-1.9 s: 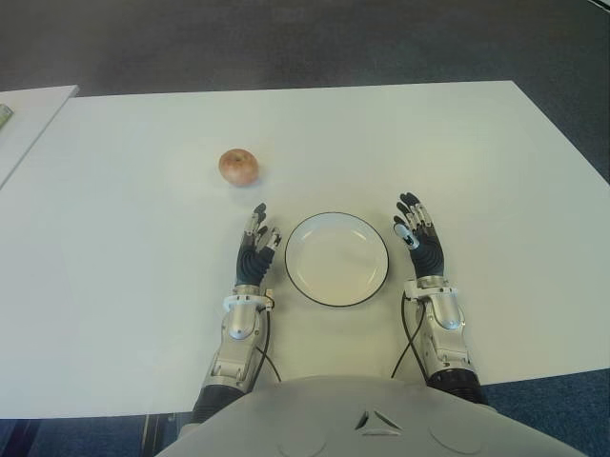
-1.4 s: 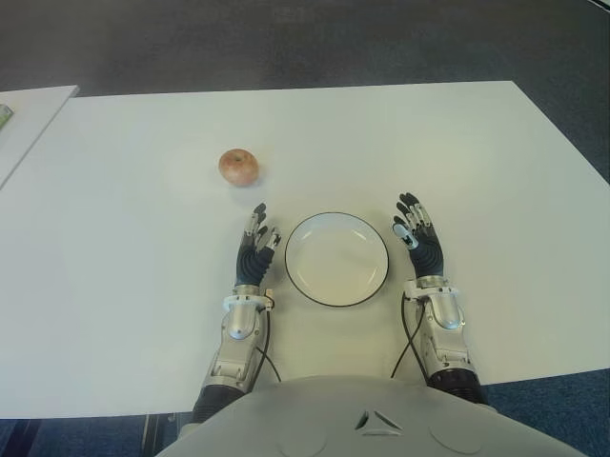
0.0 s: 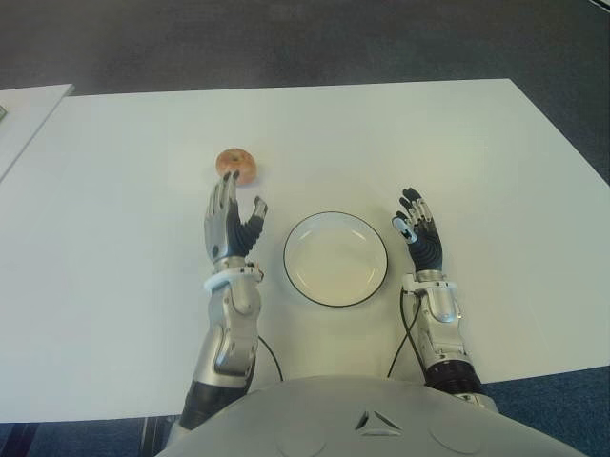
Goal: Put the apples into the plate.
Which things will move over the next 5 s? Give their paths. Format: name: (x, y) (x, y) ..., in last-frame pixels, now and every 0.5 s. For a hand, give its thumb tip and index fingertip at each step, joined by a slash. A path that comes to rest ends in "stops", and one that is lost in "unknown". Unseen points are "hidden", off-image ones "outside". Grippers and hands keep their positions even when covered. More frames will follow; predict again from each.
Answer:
left robot hand: (258, 197)/(237, 171) (261, 174)/(231, 138) (261, 155)/(236, 113) (265, 164)/(246, 123) (274, 165)/(261, 127) (266, 166)/(254, 130) (256, 169)/(242, 135) (248, 172)/(233, 137) (248, 173)/(230, 135) (252, 174)/(233, 137) (257, 174)/(237, 139)
right robot hand: (394, 218)/(409, 189) (392, 215)/(409, 186) (391, 212)/(407, 183) (392, 211)/(409, 183) (390, 208)/(408, 181) (392, 205)/(411, 178) (392, 205)/(412, 177) (393, 204)/(413, 177) stops

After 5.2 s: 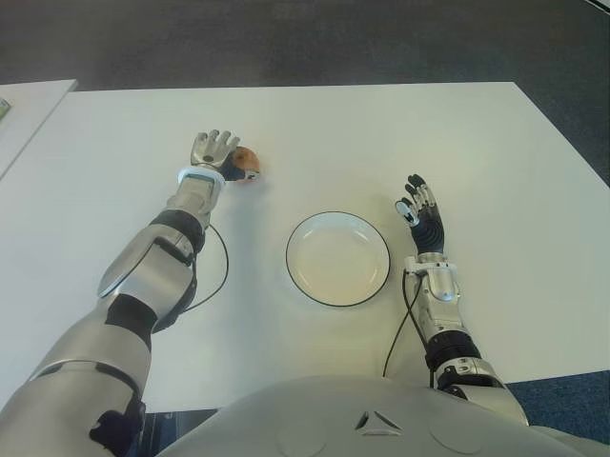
red-yellow apple: (239, 167) (239, 167) (239, 167) (239, 167) (239, 167) (241, 167) (242, 167) (242, 168) (243, 175) stops
left robot hand: (259, 174)/(238, 139) (265, 171)/(242, 137) (269, 172)/(246, 139) (270, 175)/(247, 143) (271, 176)/(248, 143) (273, 177)/(250, 144) (276, 178)/(253, 144) (274, 180)/(253, 148) (270, 188)/(251, 154) (270, 191)/(249, 158) (272, 189)/(247, 158)
right robot hand: (397, 202)/(415, 174) (395, 203)/(416, 174) (396, 202)/(418, 173) (401, 203)/(421, 172) (415, 206)/(432, 173) (425, 213)/(442, 178) (435, 219)/(452, 182) (444, 224)/(462, 185) (465, 237)/(488, 199) (483, 249)/(505, 214) (489, 253)/(507, 220)

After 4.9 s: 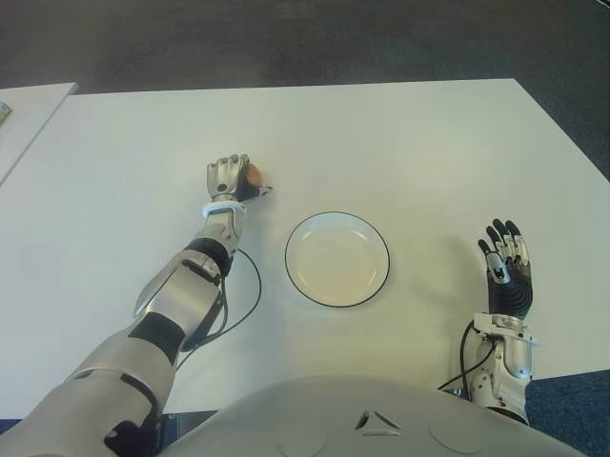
red-yellow apple: (243, 179) (246, 180) (245, 179) (242, 159) (242, 114) (254, 104) (278, 122) (319, 162) (332, 198) (344, 218) (341, 236)
left robot hand: (272, 189)/(247, 158) (275, 189)/(250, 159) (276, 189)/(248, 159) (274, 171)/(247, 138) (275, 133)/(251, 89) (287, 129)/(268, 79) (309, 151)/(294, 98) (346, 194)/(339, 139) (356, 230)/(353, 176) (365, 251)/(365, 196) (360, 267)/(362, 216)
right robot hand: (490, 253)/(508, 221) (486, 250)/(504, 218) (488, 248)/(506, 217) (480, 246)/(502, 212) (472, 247)/(497, 209) (470, 244)/(496, 207) (470, 243)/(494, 207) (466, 236)/(487, 201) (459, 227)/(477, 193) (452, 223)/(469, 188) (447, 221)/(464, 186)

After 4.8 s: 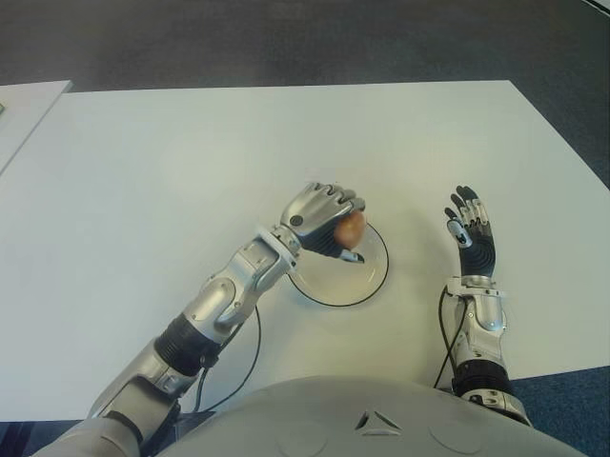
red-yellow apple: (343, 228) (338, 248) (339, 249) (340, 250) (338, 248) (336, 239) (340, 233) (336, 234) (332, 235) stops
left robot hand: (363, 261)/(364, 208) (356, 277)/(359, 228) (359, 279)/(359, 231) (364, 280)/(360, 231) (371, 278)/(367, 224) (376, 274)/(376, 210) (364, 264)/(361, 203) (338, 245)/(324, 195) (311, 226)/(287, 187) (294, 216)/(265, 186) (289, 221)/(264, 193)
right robot hand: (449, 221)/(465, 187) (445, 220)/(462, 186) (447, 220)/(463, 186) (446, 219)/(464, 185) (446, 219)/(465, 184) (443, 218)/(462, 184) (438, 219)/(458, 184) (435, 218)/(455, 182) (433, 217)/(453, 181) (427, 219)/(446, 182) (417, 225)/(433, 189)

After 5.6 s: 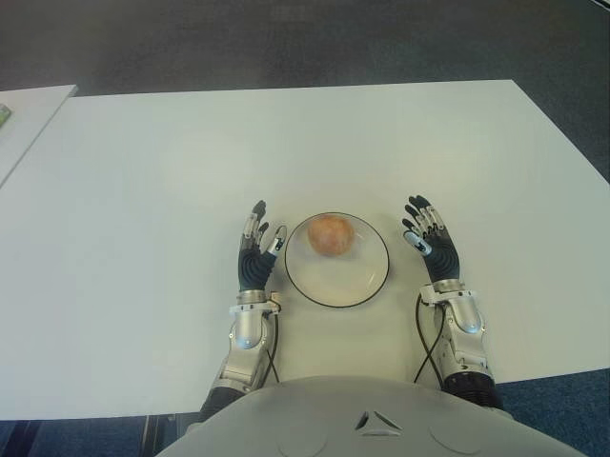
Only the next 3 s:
left robot hand: (284, 227)/(263, 202) (274, 244)/(253, 223) (247, 230)/(231, 210) (251, 225)/(238, 196) (252, 223)/(240, 189) (252, 223)/(240, 190) (250, 227)/(235, 196)
right robot hand: (405, 232)/(418, 196) (403, 238)/(415, 202) (392, 237)/(403, 200) (387, 231)/(399, 194) (383, 225)/(396, 186) (378, 217)/(393, 181) (381, 214)/(397, 178)

